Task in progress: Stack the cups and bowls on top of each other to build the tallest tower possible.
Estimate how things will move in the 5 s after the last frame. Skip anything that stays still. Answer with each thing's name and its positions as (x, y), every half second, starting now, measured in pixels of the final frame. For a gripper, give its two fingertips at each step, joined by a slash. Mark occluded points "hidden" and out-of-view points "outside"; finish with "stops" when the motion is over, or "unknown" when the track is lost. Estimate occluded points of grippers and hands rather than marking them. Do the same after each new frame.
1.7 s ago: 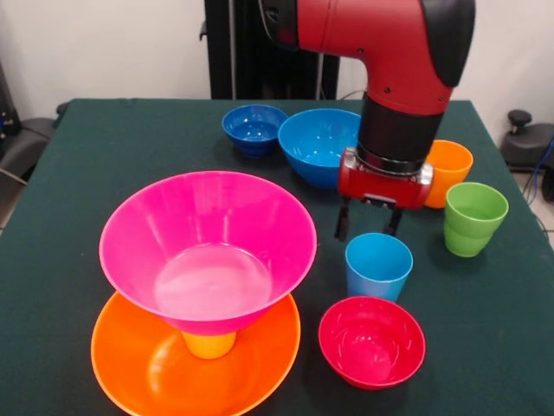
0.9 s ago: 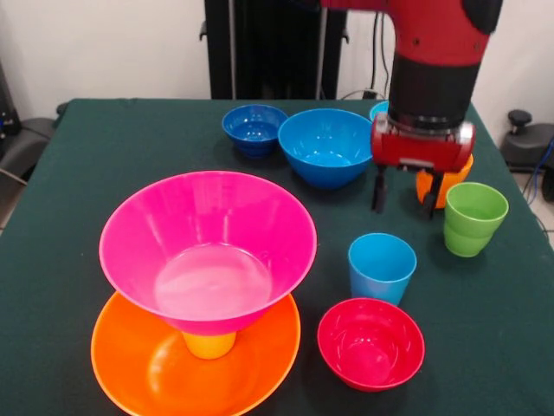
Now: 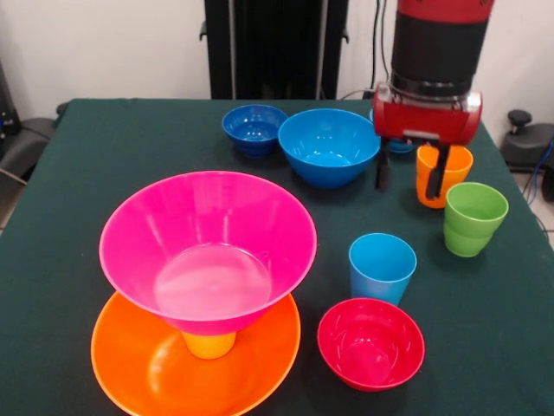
light blue cup: (381, 270) (381, 270) (379, 270) (375, 270) (370, 268) (351, 262) (382, 264) (378, 265) (375, 266) (376, 265) (372, 262)
gripper: (432, 202)/(395, 197) (438, 257)/(402, 251) (414, 275)/(380, 267) (402, 308)/(368, 299) (401, 299)/(367, 290) (381, 248)/(347, 239) (372, 234)/(338, 224) (372, 233)/(338, 223) (384, 232)/(350, 223) (423, 242)/(388, 234) (422, 256)/(389, 247)

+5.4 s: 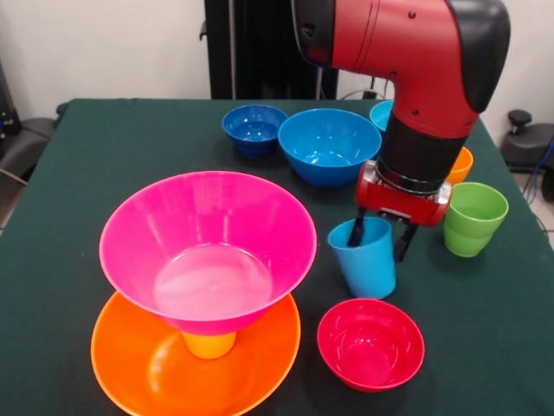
light blue cup: (364, 257) (347, 258) (341, 258) (342, 256) (350, 225) (348, 172) (338, 93) (292, 36) (151, 41) (67, 65) (86, 82)
gripper: (400, 260)/(368, 250) (386, 270)/(355, 260) (369, 265)/(369, 265) (369, 265)/(369, 265) (380, 233)/(380, 233) (389, 187)/(389, 187) (372, 116)/(372, 116) (365, 20)/(365, 20) (177, 48)/(177, 48) (89, 77)/(89, 77) (122, 90)/(122, 90)

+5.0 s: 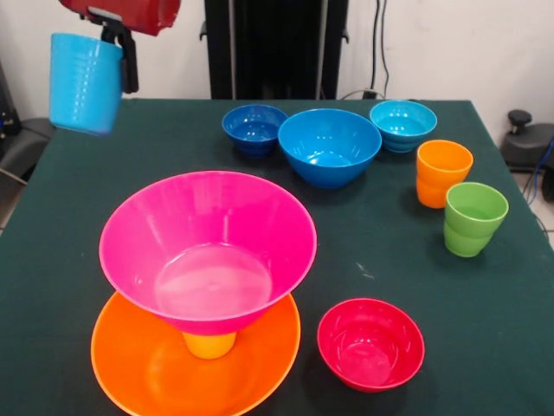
light blue cup: (86, 82) (107, 102) (121, 133) (127, 149) (129, 153) (127, 136) (134, 130) (151, 134) (168, 141) stops
large pink bowl: (208, 251) (208, 251) (205, 249) (196, 248) (184, 248) (208, 256) (211, 253) (208, 252) (204, 257) (203, 256) (208, 255)
gripper: (121, 90)/(121, 90) (149, 103)/(149, 103) (164, 138)/(164, 138) (169, 158)/(169, 158) (170, 156)/(170, 156) (169, 142)/(169, 142) (176, 134)/(176, 134) (194, 136)/(194, 136) (213, 144)/(213, 144) (214, 144)/(214, 144) (214, 149)/(214, 149)

